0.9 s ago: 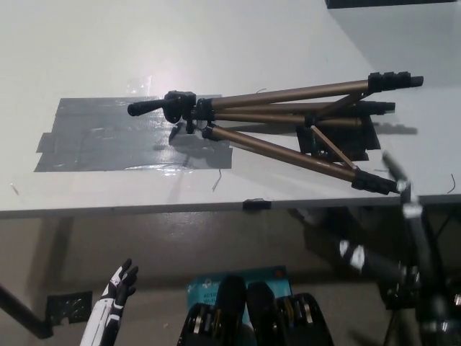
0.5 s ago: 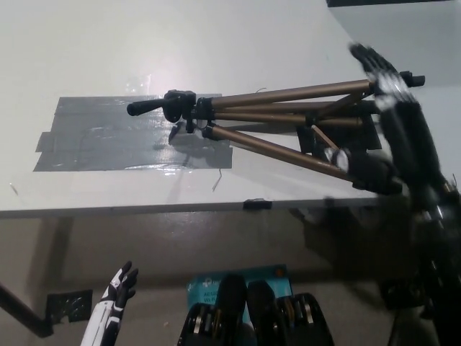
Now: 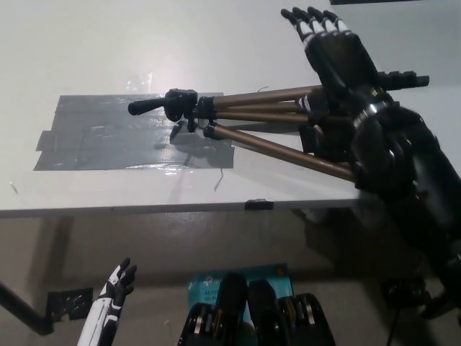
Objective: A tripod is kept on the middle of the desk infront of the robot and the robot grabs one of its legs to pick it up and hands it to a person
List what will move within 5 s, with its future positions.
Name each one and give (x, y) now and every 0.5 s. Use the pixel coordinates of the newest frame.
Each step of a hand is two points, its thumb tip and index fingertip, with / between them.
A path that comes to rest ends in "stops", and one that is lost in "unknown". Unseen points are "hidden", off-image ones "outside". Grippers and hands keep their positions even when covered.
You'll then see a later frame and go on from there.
bronze and black tripod: (285, 120) (286, 119) (286, 117) (286, 117) (281, 112) (241, 49) (252, 56) (251, 44) (236, 34) hidden hidden
left robot hand: (133, 288)/(128, 259) (134, 284)/(130, 255) (135, 283)/(132, 254) (142, 289)/(133, 254) (148, 290)/(136, 252) (149, 273)/(138, 236) (151, 270)/(140, 231) (153, 268)/(142, 229) (152, 268)/(143, 229) (153, 270)/(143, 232) (146, 265)/(143, 233)
right robot hand: (297, 102)/(282, 12) (300, 108)/(288, 27) (306, 106)/(297, 55) (309, 103)/(302, 79) (303, 98)/(294, 61) (282, 35)/(277, 4) (291, 44)/(280, 9) (290, 32)/(284, 2) (274, 36)/(278, 0) (298, 58)/(308, 0) (323, 128)/(339, 25)
human hand: outside outside outside outside outside outside (290, 13)/(273, 47) (283, 5)/(267, 12) outside outside outside

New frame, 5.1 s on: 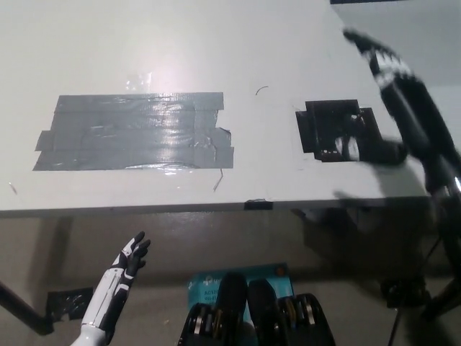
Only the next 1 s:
left robot hand: (144, 263)/(143, 233) (147, 296)/(145, 265) (148, 291)/(145, 262)
right robot hand: (328, 145)/(344, 32) (359, 264)/(403, 187) (324, 301)/(364, 257)

